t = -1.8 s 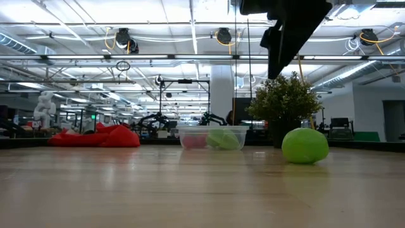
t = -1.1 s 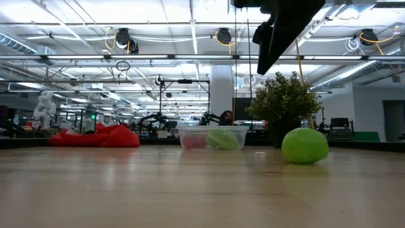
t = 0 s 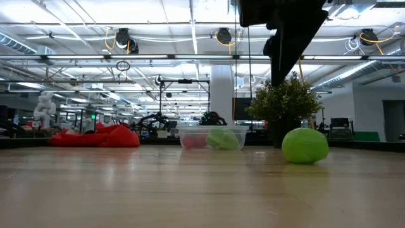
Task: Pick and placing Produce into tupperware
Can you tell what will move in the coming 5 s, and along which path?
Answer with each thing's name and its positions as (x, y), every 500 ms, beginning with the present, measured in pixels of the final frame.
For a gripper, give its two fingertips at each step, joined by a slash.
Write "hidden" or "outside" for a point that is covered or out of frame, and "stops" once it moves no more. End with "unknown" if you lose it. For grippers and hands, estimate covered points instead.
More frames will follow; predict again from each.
green toy cabbage: (305, 146) (305, 146) (305, 146) (303, 145) (300, 145) (296, 145) (290, 144) stops
robot's left gripper: outside outside outside outside outside outside outside (120, 11)/(118, 3) (157, 73)/(158, 75) outside outside
robot's right gripper: (285, 71)/(277, 84) (302, 95)/(293, 107) (300, 95)/(291, 108) (297, 94)/(289, 108) (305, 122)/(295, 132) (315, 130)/(304, 138) (303, 127)/(295, 136) (313, 130)/(303, 138) (329, 134)/(317, 140) (280, 116)/(280, 120) (252, 6)/(254, 26)

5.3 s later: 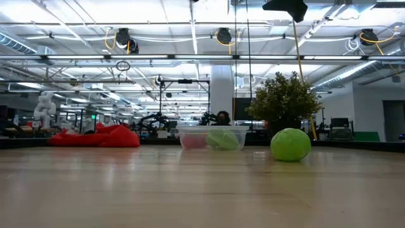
green toy cabbage: (290, 144) (290, 144) (290, 144) (290, 144) (290, 144) (291, 145) (294, 145) (287, 144) (287, 144) (286, 144) (286, 133)
robot's left gripper: outside (213, 12)/outside (232, 67)/(250, 40) (252, 71)/(277, 44) (271, 97)/(301, 72) (273, 126)/(305, 109) (277, 140)/(312, 126) (272, 151)/(306, 144) (272, 153)/(306, 146) (282, 152)/(302, 146) (284, 145)/(305, 138)
robot's right gripper: outside/(261, 7) outside/(258, 12) outside/(257, 8) outside outside outside stops

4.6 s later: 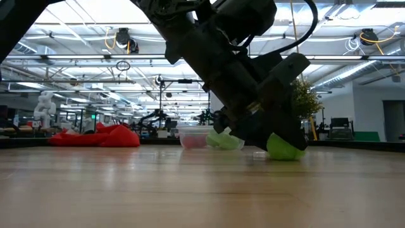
green toy cabbage: (286, 144) (286, 130) (262, 108) (229, 96) (215, 75) (214, 81) (208, 105) (210, 110) (213, 113) (213, 118) (215, 117)
robot's left gripper: (283, 152)/(302, 146) (290, 137)/(311, 128) (262, 111)/(279, 106) (217, 109)/(226, 111) (213, 74)/(220, 73) (210, 86)/(218, 84) (206, 110)/(213, 109) (209, 117)/(217, 115) (211, 119)/(219, 117) (212, 123)/(219, 120) (213, 122)/(221, 119)

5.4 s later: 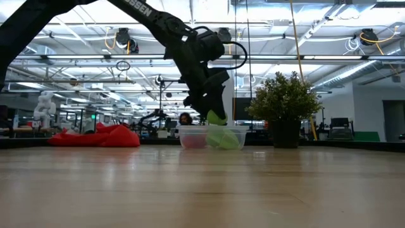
green toy cabbage: (217, 117) (215, 119) (209, 120) (209, 121) (209, 126) stops
robot's left gripper: (216, 122)/(224, 119) (213, 124)/(221, 121) (208, 126)/(217, 123) (207, 126)/(217, 123) (206, 127)/(217, 123) (197, 90)/(208, 84) (171, 14)/outside outside outside (88, 20)/(93, 6) (89, 44)/(91, 28)

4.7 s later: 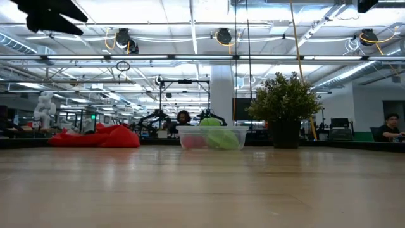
robot's left gripper: (84, 34)/(88, 22) (93, 51)/(94, 37) (103, 56)/(108, 44) (109, 76)/(112, 65) (110, 79)/(114, 69) stops
robot's right gripper: outside outside outside outside/(320, 14) (332, 25)/(312, 43) (339, 27)/(316, 44) stops

